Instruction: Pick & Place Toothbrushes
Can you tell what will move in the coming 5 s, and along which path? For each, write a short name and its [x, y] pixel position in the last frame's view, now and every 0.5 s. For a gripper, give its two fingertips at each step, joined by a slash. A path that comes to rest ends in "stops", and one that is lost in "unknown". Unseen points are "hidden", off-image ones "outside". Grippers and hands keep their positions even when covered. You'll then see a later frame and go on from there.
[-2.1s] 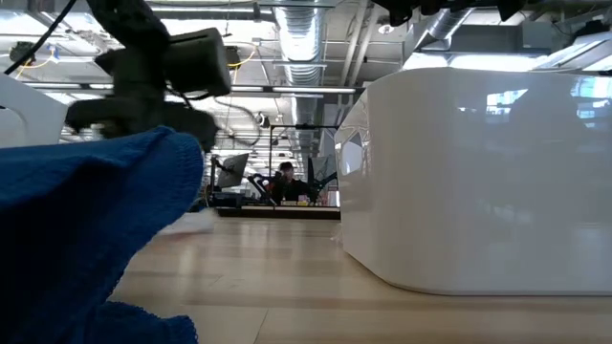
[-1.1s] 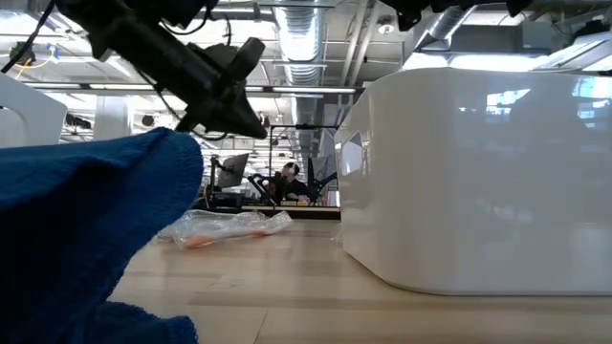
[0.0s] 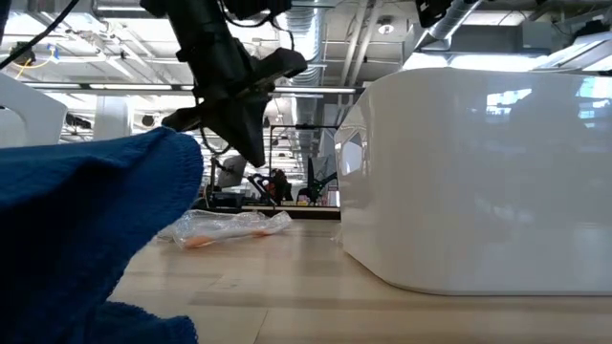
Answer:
purple toothbrush in clear wrapper: hidden hidden hidden hidden hidden [257, 107] [314, 8] hidden hidden hidden hidden
robot's left gripper: [263, 165]/[263, 165] [229, 194]/[235, 192] [210, 206]/[230, 201] [204, 235]/[223, 234] [198, 221]/[200, 221] [260, 122]/[261, 122] outside outside outside outside outside

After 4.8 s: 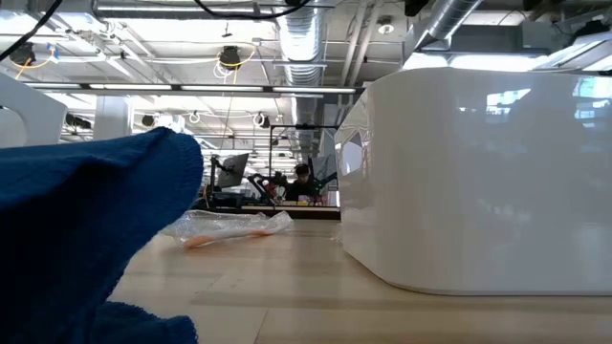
robot's left gripper: outside outside outside outside outside outside outside [309, 12]/outside [312, 27]/[321, 9] [314, 39]/[323, 24] [318, 36]/[326, 20]
robot's right gripper: outside outside outside outside outside outside outside outside outside outside outside/[607, 3]

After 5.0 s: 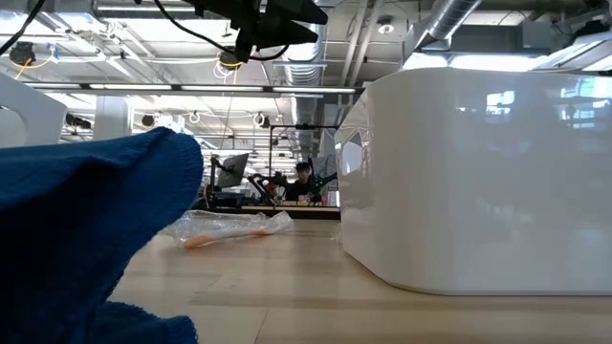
purple toothbrush in clear wrapper: hidden [557, 36] [464, 53] [454, 96] [428, 162] [411, 175] [419, 187] stops
robot's left gripper: [318, 36]/[326, 20] [318, 36]/[327, 20] [319, 21]/[326, 1] [318, 20]/outside [318, 16]/outside [318, 16]/outside [318, 16]/outside [318, 16]/outside [316, 22]/[323, 1] stops
robot's right gripper: outside/[607, 3] [557, 60]/[549, 62] [539, 151]/[533, 151] [538, 168]/[533, 168] [544, 221]/[536, 220] [530, 220]/[508, 217] [565, 223]/[535, 218] [551, 217]/[521, 212] [507, 176]/[480, 174] stops

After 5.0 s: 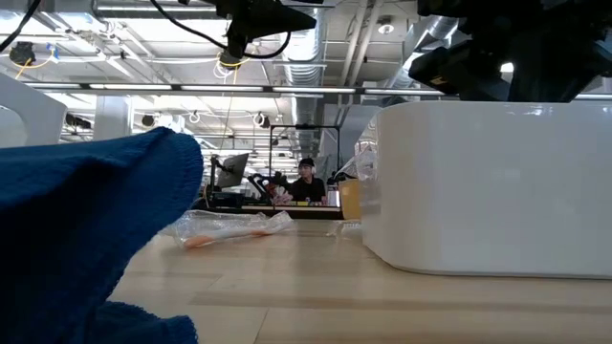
robot's right gripper: [505, 173]/[479, 172] [507, 174]/[481, 173] [508, 174]/[480, 173] [506, 175]/[478, 173] [484, 176]/[461, 175] [484, 177]/[459, 174] [465, 178]/[444, 176] [476, 164]/[455, 163] outside outside outside

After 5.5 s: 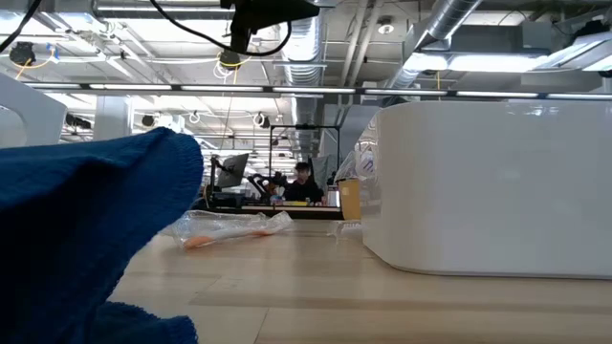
purple toothbrush in clear wrapper: [415, 191] [415, 191] [415, 191] [415, 191] [416, 191] [425, 191] [442, 191] hidden hidden hidden hidden
glossy white plastic bin: [495, 188] [495, 188] [495, 188] [495, 188] [495, 188] [497, 188] [505, 188] [508, 188] [508, 188] [505, 188] [503, 188]
robot's left gripper: [320, 8]/outside [320, 6]/outside [320, 4]/outside [321, 1]/outside outside outside stops
robot's right gripper: outside [486, 78]/[460, 79] [433, 181]/[418, 179] [456, 142]/[442, 146] [443, 157]/[429, 160] [443, 193]/[430, 194] [494, 205]/[476, 206] [489, 205]/[486, 205] [515, 206]/[515, 206] [498, 162]/[492, 163] [517, 152]/[490, 158]

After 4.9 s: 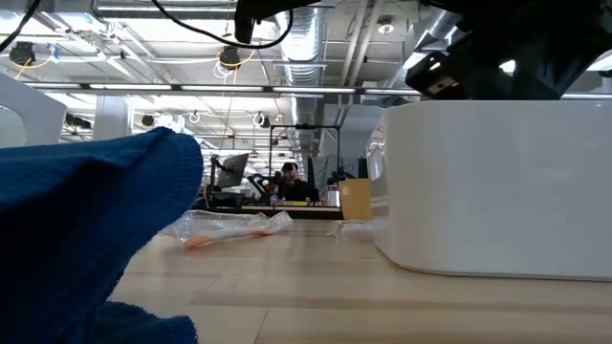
white toothbrush in clear wrapper: [378, 231] [378, 231] [378, 231] [378, 231] [378, 231] [378, 231] [378, 231] [378, 231] [378, 231] [372, 209] [373, 182]
robot's left gripper: outside [314, 18]/outside [303, 46]/[311, 22] [297, 58]/[305, 37] stops
robot's right gripper: [514, 152]/[490, 158] [448, 148]/[438, 149] [410, 177]/[409, 176] [408, 188]/[408, 188] [420, 185]/[420, 185] [442, 189]/[442, 189] [420, 199]/[414, 198] [419, 235]/[394, 226] [424, 254]/[404, 245] [396, 228]/[394, 226] [390, 193]/[390, 193]

